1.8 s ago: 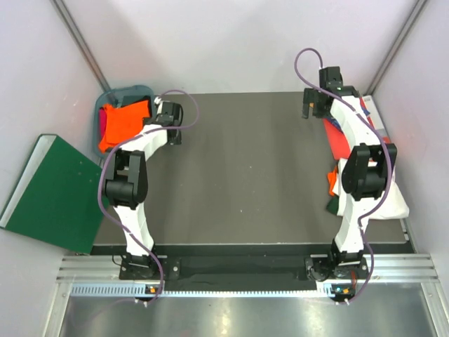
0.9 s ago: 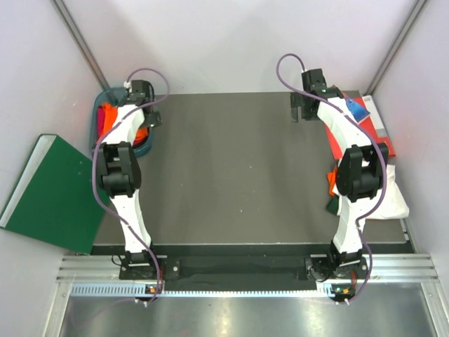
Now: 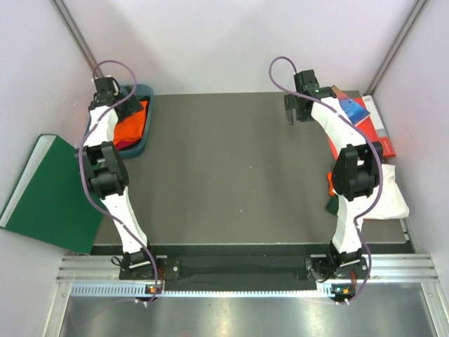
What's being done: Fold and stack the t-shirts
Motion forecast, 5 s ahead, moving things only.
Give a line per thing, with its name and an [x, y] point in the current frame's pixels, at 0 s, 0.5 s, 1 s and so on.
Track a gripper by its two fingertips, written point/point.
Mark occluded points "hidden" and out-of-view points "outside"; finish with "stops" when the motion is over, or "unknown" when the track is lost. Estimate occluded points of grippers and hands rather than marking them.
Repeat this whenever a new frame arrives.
orange t-shirt: [125, 125] [125, 125] [124, 122] [123, 118] [162, 129] [202, 141] [236, 151] [232, 152] [231, 153] [230, 153] [228, 151]
robot's left gripper: [122, 120]/[140, 109] [111, 129]/[128, 117] [123, 127]/[123, 127] [121, 107]/[121, 107] [137, 80]/[137, 80] [227, 105]/[227, 105] [217, 152]/[217, 152] [204, 150]/[219, 148] [212, 126]/[228, 122] [227, 136]/[227, 136] [220, 135]/[220, 135]
robot's right gripper: [294, 123]/[318, 119] [291, 125]/[315, 121] [289, 128]/[312, 123] [282, 131]/[304, 126] [279, 132]/[302, 127] [295, 124]/[318, 126] [291, 117]/[313, 122] [246, 138]/[265, 139] [247, 140]/[265, 142] [247, 141]/[263, 144] [255, 145]/[255, 145]

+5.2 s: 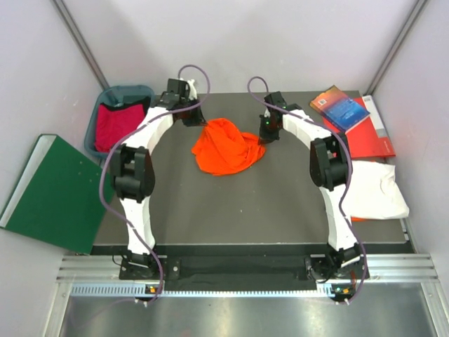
orange t-shirt: [227, 148] [232, 152] [235, 157] [234, 166] [234, 166] [234, 166] [234, 166] [236, 149] [238, 131] [235, 149] [236, 205]
robot's left gripper: [206, 124]/[206, 124] [189, 129]/[189, 129] [182, 176]/[184, 176] [168, 138]/[188, 135] [175, 144]/[193, 141] [175, 145]/[193, 142] [187, 147]/[189, 147] [185, 127]/[185, 127] [171, 86]/[171, 86] [162, 149]/[162, 149] [142, 210]/[164, 194]
robot's right gripper: [260, 143]/[260, 143] [294, 127]/[294, 127] [289, 171]/[293, 172] [270, 136]/[286, 140] [235, 146]/[249, 145] [239, 147]/[251, 147] [245, 150]/[245, 150] [258, 121]/[258, 121] [294, 73]/[294, 73] [309, 172]/[309, 172] [301, 217]/[324, 223]

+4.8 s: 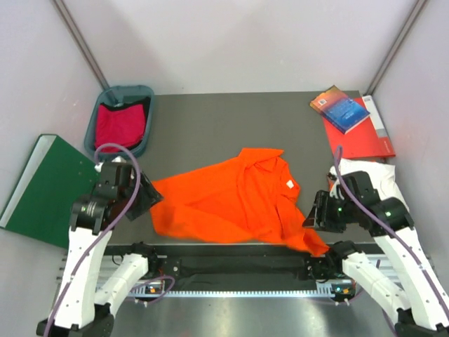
orange t-shirt: [236, 204] [235, 209] [234, 210] [234, 210] [238, 208] [247, 204] [253, 201] [253, 201] [247, 185] [247, 139] [253, 119]
robot's left gripper: [148, 208]/[163, 197] [146, 201]/[170, 188] [153, 188]/[175, 180] [147, 191]/[169, 184] [144, 193]/[167, 185] [144, 186]/[166, 177] [167, 180]/[185, 169] [185, 172]/[185, 172] [182, 137]/[182, 137] [162, 96]/[162, 96] [125, 87]/[125, 87]
robot's right gripper: [304, 223]/[315, 226] [292, 193]/[316, 197] [267, 152]/[289, 152] [261, 147]/[279, 145] [268, 151]/[268, 151] [290, 135]/[290, 135] [291, 133]/[291, 133] [291, 131]/[291, 131] [290, 122]/[290, 122] [305, 71]/[305, 71] [376, 78]/[376, 78]

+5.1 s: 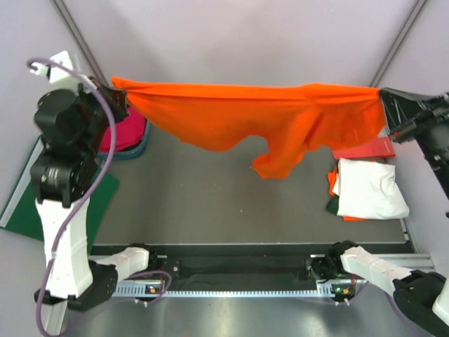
orange t-shirt: [254, 117] [242, 154] [232, 188] [229, 168] [231, 172] [229, 179] stops
robot's left gripper: [122, 90]/[122, 90] [125, 82]/[125, 82] [171, 138]/[171, 138] [165, 113]/[165, 113] [162, 128]/[162, 128] [152, 136]/[172, 127] [156, 140]/[176, 132] [160, 140]/[180, 131] [160, 143]/[180, 135] [160, 145]/[180, 137] [161, 147]/[181, 139]
robot's right gripper: [383, 85]/[383, 85] [363, 68]/[363, 68] [283, 118]/[283, 118] [286, 97]/[286, 97] [287, 119]/[287, 119] [273, 162]/[273, 162] [260, 188]/[281, 181] [258, 176]/[270, 173] [262, 180]/[263, 180] [263, 177]/[263, 177] [258, 176]/[271, 171]

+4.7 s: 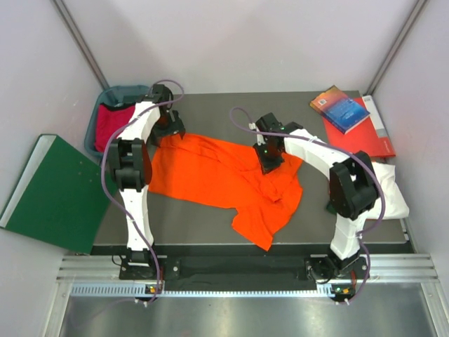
orange t-shirt: [229, 180] [229, 180] [229, 180] [229, 180] [229, 180] [229, 180] [229, 180] [229, 180] [229, 180] [230, 170] [232, 161]
robot's left gripper: [160, 147]/[180, 139] [161, 147]/[180, 139] [160, 147]/[180, 139] [160, 150]/[181, 142] [161, 150]/[181, 142] [159, 143]/[180, 136] [162, 142]/[182, 136] [164, 146]/[182, 141] [173, 144]/[173, 144] [166, 142]/[166, 142] [166, 141]/[166, 141]
robot's right gripper: [264, 173]/[266, 172] [255, 175]/[268, 170] [259, 174]/[259, 174] [261, 169]/[262, 169] [247, 185]/[257, 181] [260, 173]/[271, 170] [280, 162]/[292, 161] [293, 163]/[305, 163] [285, 164]/[286, 164] [297, 135]/[297, 135] [284, 133]/[302, 136]

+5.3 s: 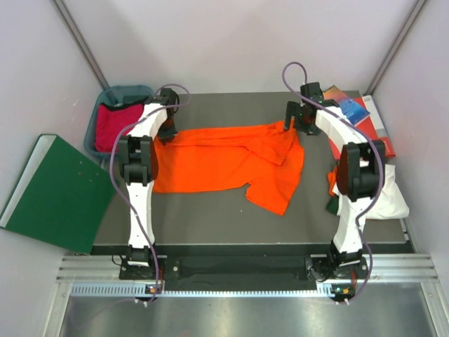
orange t-shirt: [232, 161] [231, 163] [230, 165] [229, 166] [229, 166] [229, 166] [229, 165] [228, 163] [227, 160] [227, 155] [226, 152]
robot's left gripper: [164, 144]/[167, 144] [156, 157]/[159, 157] [151, 164]/[151, 164] [150, 167]/[151, 167] [142, 182]/[164, 176] [147, 202]/[168, 194] [147, 202]/[168, 194] [160, 199]/[160, 199] [159, 193]/[159, 193] [159, 166]/[159, 166] [163, 162]/[163, 162]
robot's right gripper: [287, 130]/[307, 134] [283, 141]/[303, 145] [281, 143]/[300, 147] [278, 146]/[298, 150] [287, 177]/[305, 184] [281, 202]/[297, 207] [280, 216]/[280, 216] [280, 193]/[280, 193] [283, 186]/[283, 186] [286, 152]/[286, 152] [277, 139]/[277, 139]

